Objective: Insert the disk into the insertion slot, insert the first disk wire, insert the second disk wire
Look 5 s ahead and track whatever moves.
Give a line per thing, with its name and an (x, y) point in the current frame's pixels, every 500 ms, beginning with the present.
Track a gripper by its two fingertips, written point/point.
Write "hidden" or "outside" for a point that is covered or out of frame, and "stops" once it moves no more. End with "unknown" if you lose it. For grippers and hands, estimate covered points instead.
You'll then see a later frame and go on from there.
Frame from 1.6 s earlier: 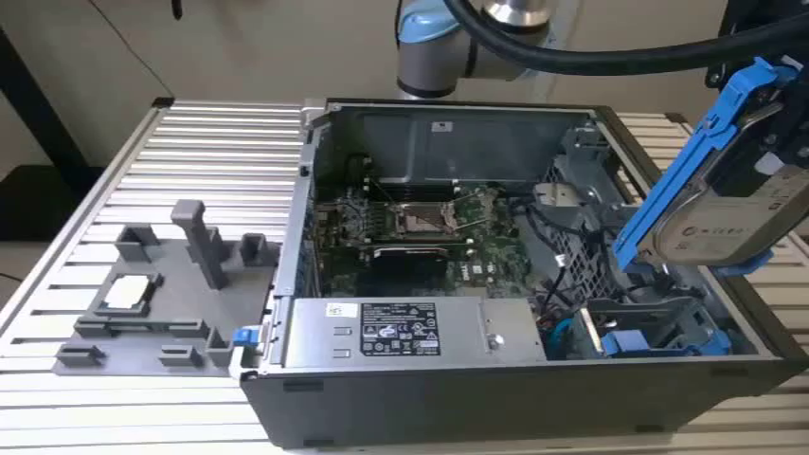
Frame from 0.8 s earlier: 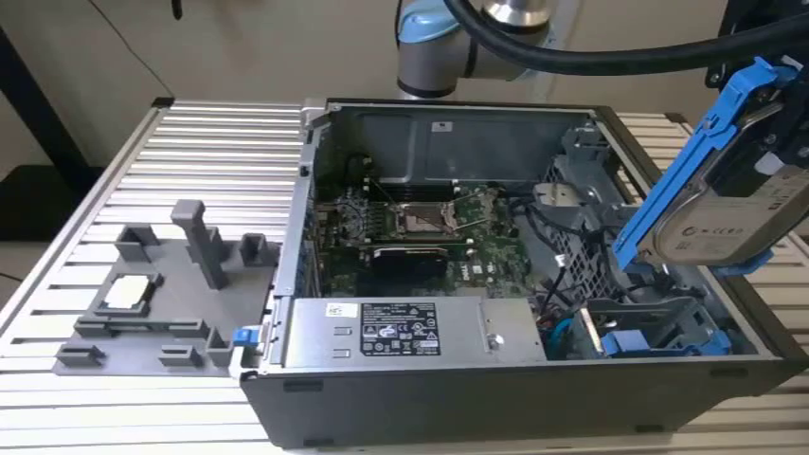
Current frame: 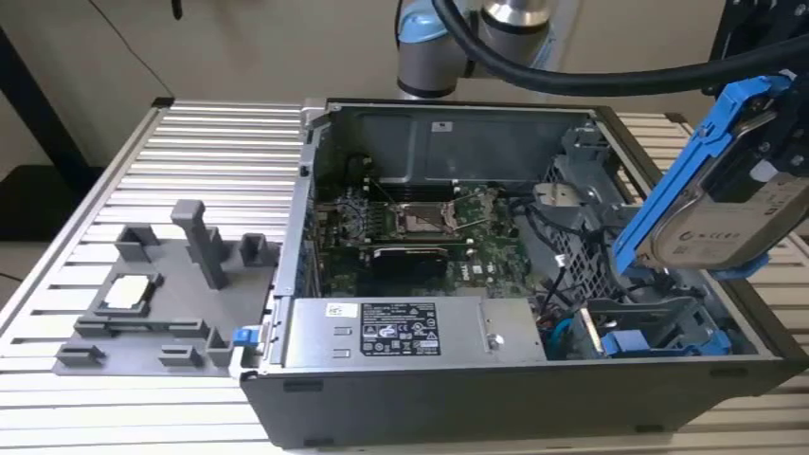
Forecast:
hard disk in blue caddy: (738, 190) (732, 198) (726, 206) (719, 214) (714, 222) (711, 229) (708, 236) (705, 244) (701, 250) (698, 256) (695, 262)
gripper: (704, 175)/(725, 198) (698, 183)/(718, 207) (693, 191)/(712, 214) (687, 199)/(705, 223) (681, 207)/(699, 230) (679, 213)/(697, 236) (678, 219)/(696, 242) (674, 227)/(691, 250) (669, 234)/(685, 258) (666, 240)/(682, 263) (666, 244)/(681, 268)

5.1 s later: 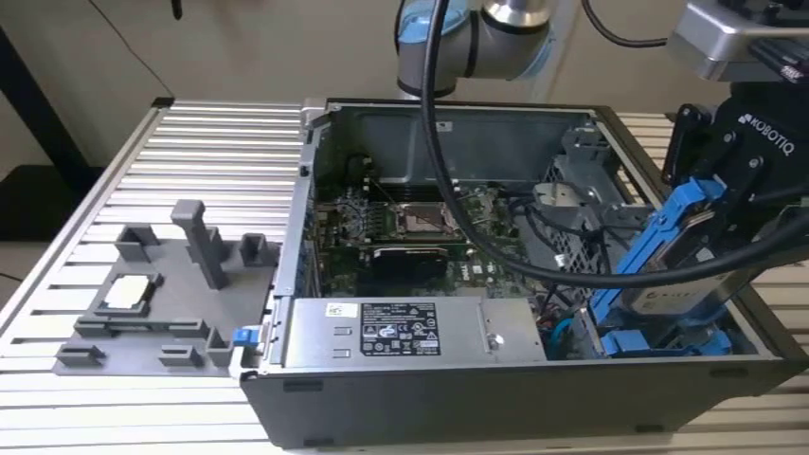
hard disk in blue caddy: (694, 263) (690, 270) (686, 276) (682, 283) (678, 289) (674, 295) (671, 301) (668, 306) (665, 310) (653, 322) (636, 339)
gripper: (665, 246)/(681, 269) (661, 252)/(676, 275) (656, 258)/(670, 281) (650, 265)/(664, 287) (645, 270)/(658, 293) (640, 276)/(653, 299) (635, 282)/(648, 305) (631, 288)/(642, 310) stops

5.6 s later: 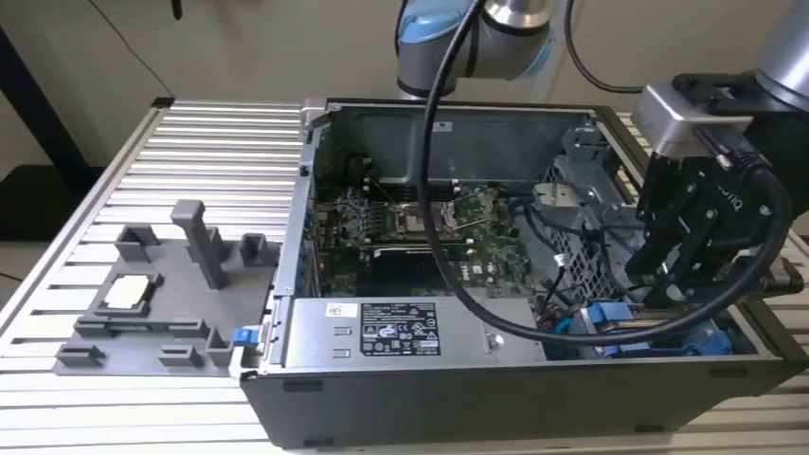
gripper: (639, 271)/(656, 302) (652, 255)/(670, 286) (662, 243)/(682, 274) (682, 241)/(703, 271) (687, 240)/(710, 270) (681, 239)/(705, 269) (674, 231)/(696, 260) (669, 225)/(691, 253) stops

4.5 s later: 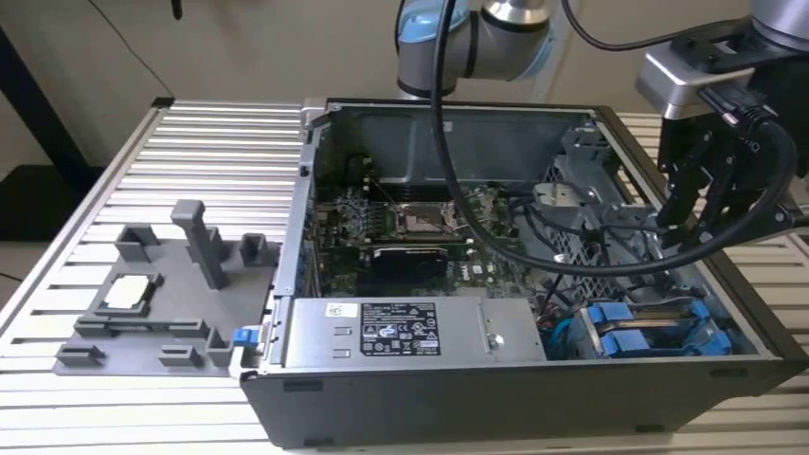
gripper: (668, 222)/(690, 249) (668, 222)/(689, 249) (665, 223)/(686, 249) (664, 223)/(685, 250) (666, 225)/(683, 248) (671, 232)/(677, 241) (671, 233)/(677, 241) (671, 233)/(677, 241) (675, 235)/(682, 243) (679, 238)/(685, 246) (680, 241)/(687, 249)

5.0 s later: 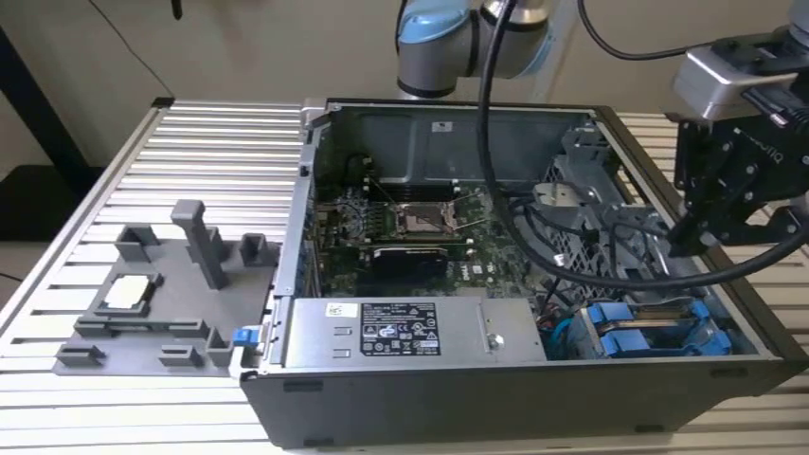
gripper: (680, 241)/(687, 249) (682, 246)/(688, 254) (684, 250)/(690, 258) (686, 255)/(692, 263) (687, 260)/(694, 268) (685, 265)/(692, 274) (683, 268)/(689, 277) (680, 269)/(687, 278) (682, 274)/(688, 283) stops

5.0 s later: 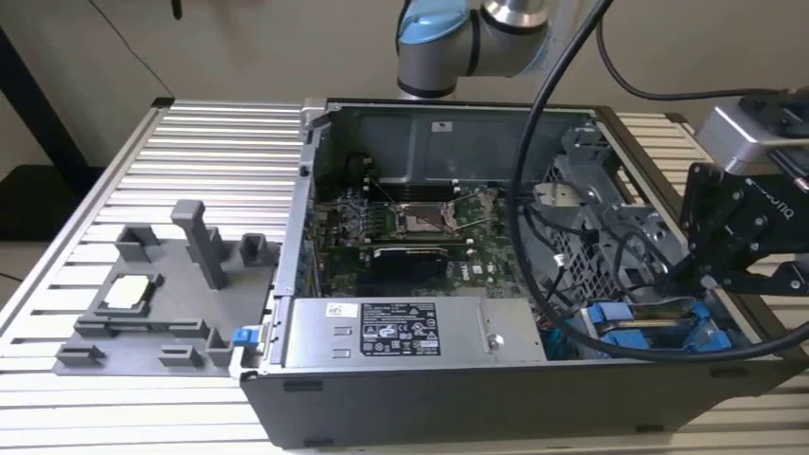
gripper: (680, 280)/(686, 289) (680, 280)/(686, 289) (679, 283)/(685, 291) (677, 287)/(682, 296) (675, 287)/(680, 296) (675, 289)/(680, 298) stops

